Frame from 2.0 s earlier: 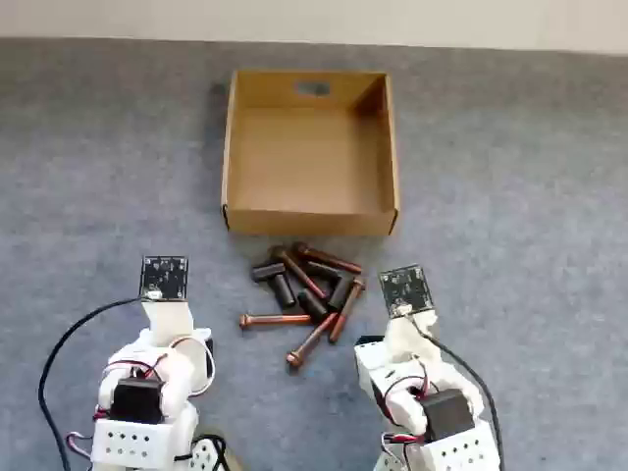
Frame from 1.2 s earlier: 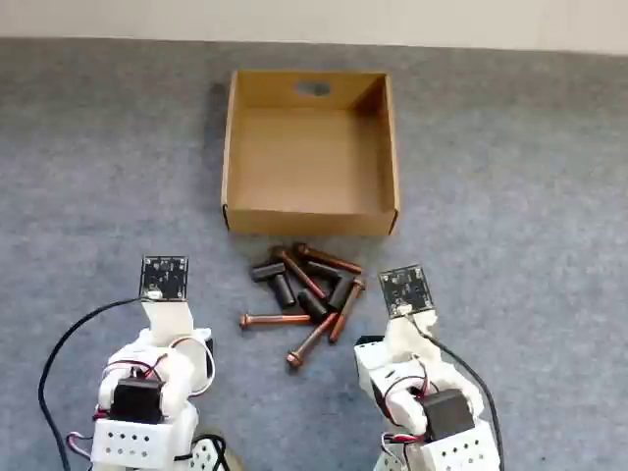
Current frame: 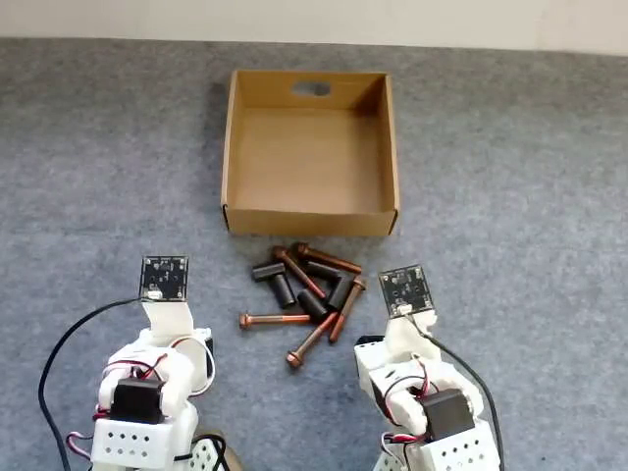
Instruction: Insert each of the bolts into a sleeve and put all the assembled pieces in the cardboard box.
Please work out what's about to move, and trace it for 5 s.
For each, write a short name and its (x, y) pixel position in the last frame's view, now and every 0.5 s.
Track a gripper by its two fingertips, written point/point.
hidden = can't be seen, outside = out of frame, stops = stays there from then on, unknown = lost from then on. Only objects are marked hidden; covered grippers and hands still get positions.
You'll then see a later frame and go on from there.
right gripper: (378, 339)/(388, 337) (378, 339)/(388, 337) (378, 339)/(388, 337) (378, 339)/(388, 337) (362, 311)/(372, 309) (353, 300)/(364, 296) (346, 295)/(358, 289) (332, 302)/(346, 292) (313, 317)/(329, 302) (307, 322)/(323, 305) (309, 312)/(327, 295)

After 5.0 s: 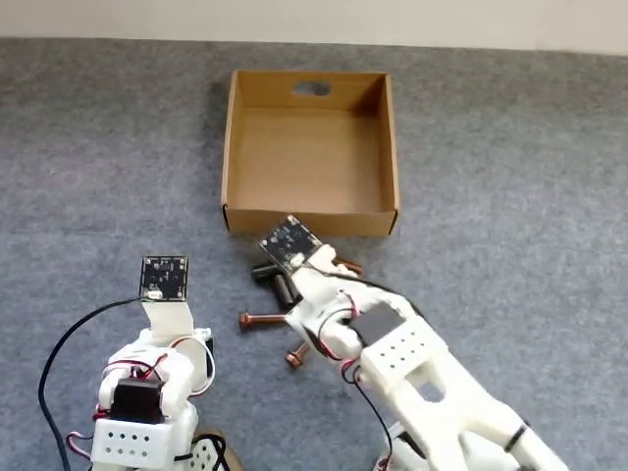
right gripper: (309, 312)/(327, 295) (306, 315)/(325, 298) (305, 314)/(323, 299) (316, 310)/(332, 298) (356, 308)/(374, 299) (388, 325)/(407, 319) (405, 338)/(425, 333) (404, 332)/(424, 327) (408, 311)/(427, 308) (410, 306)/(430, 306) (409, 312)/(429, 312)

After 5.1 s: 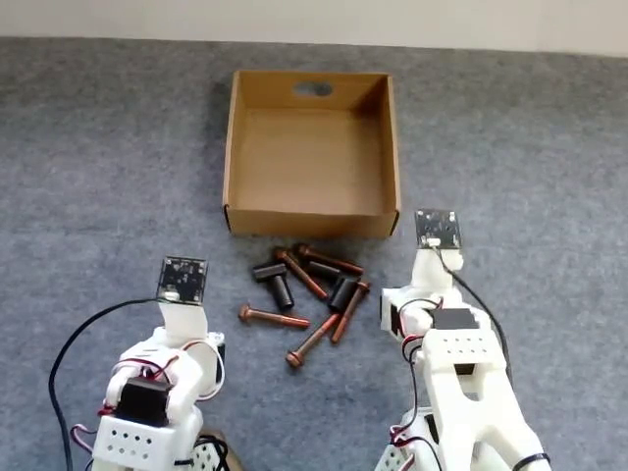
copper bolt: (274, 317) (274, 317) (274, 317) (274, 317) (274, 317) (269, 319) (259, 321) (253, 320) (247, 315) (239, 307) (233, 301)
left gripper: (190, 343)/(200, 345) (144, 309)/(154, 309) (97, 274)/(108, 273) (115, 271)/(143, 271) (186, 289)/(224, 295) (212, 305)/(235, 310) (208, 304)/(220, 308) (188, 288)/(198, 292) (205, 303)/(216, 307) (198, 295)/(209, 299) (193, 291)/(213, 293)

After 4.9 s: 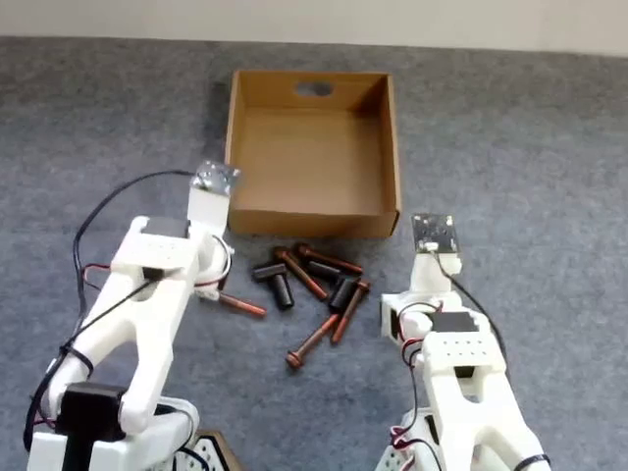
copper bolt: (233, 301) (233, 301) (231, 302) (225, 305) (215, 308) (205, 311) (206, 313) (209, 311) hidden (231, 144) (327, 154)
black sleeve: hidden hidden hidden hidden hidden hidden hidden hidden (370, 251) (338, 230) (339, 223)
left gripper: (192, 289)/(204, 292) (193, 297)/(248, 294) (205, 308)/(256, 299) (208, 306)/(228, 297) (204, 301)/(223, 300) (200, 296)/(218, 303) (203, 295)/(220, 302) (208, 291)/(225, 299) (196, 221)/(215, 225) (220, 143)/(245, 145) (315, 149)/(342, 158)
right gripper: (409, 317)/(429, 317) (409, 317)/(429, 317) (409, 317)/(429, 317) (409, 317)/(429, 317) (409, 317)/(429, 317) (409, 317)/(429, 317) (409, 317)/(429, 317) (408, 297)/(427, 297) (367, 256)/(391, 254) (325, 229)/(350, 223) (327, 222)/(351, 214)

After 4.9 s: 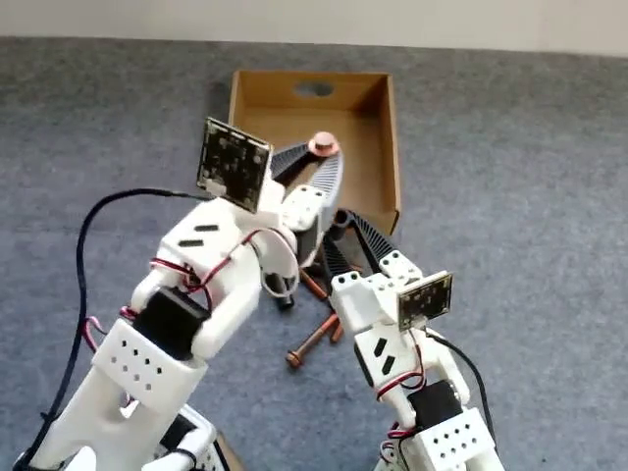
copper bolt: (323, 151) (344, 164) (342, 179) (341, 194) (339, 210) (332, 218) (332, 221) (332, 231) (350, 237) (361, 199) (369, 188)
black sleeve: (339, 223) hidden hidden hidden hidden (329, 227) (330, 227) (331, 236) (350, 243) (362, 203) hidden
left gripper: (311, 146)/(338, 155) (333, 160)/(359, 169) (331, 174)/(356, 184) (329, 187)/(353, 199) (327, 202)/(351, 214) (317, 208)/(345, 225) (287, 207)/(324, 224) (224, 238)/(252, 248) (174, 282)/(187, 284) (175, 289)/(186, 291) (175, 289)/(186, 291)
right gripper: (327, 222)/(351, 214) (328, 222)/(351, 215) (327, 223)/(351, 216) (327, 224)/(350, 217) (326, 225)/(350, 218) (319, 228)/(345, 219) (318, 228)/(346, 219) (318, 236)/(346, 228) (337, 242)/(364, 235) (348, 202)/(374, 196) (359, 179)/(382, 178)

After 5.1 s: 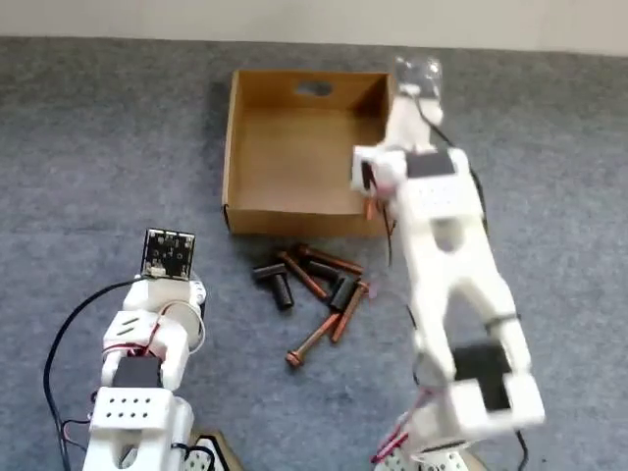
copper bolt: (371, 187) (360, 177) (356, 181) (355, 193) (353, 198) (364, 199) hidden (375, 200) (379, 201) (381, 201) (370, 204)
black sleeve: hidden (356, 161) (356, 170) (354, 184) (353, 190) (363, 193) hidden (375, 195) (379, 195) (381, 196) (370, 199)
right gripper: (361, 176)/(384, 176) (350, 163)/(372, 162) (345, 167)/(367, 166) (343, 182)/(366, 180) (342, 186)/(365, 184) (351, 174)/(376, 172) (343, 186)/(367, 184) (369, 171)/(389, 169) (385, 145)/(402, 145) (393, 162)/(407, 162) (392, 170)/(405, 172)

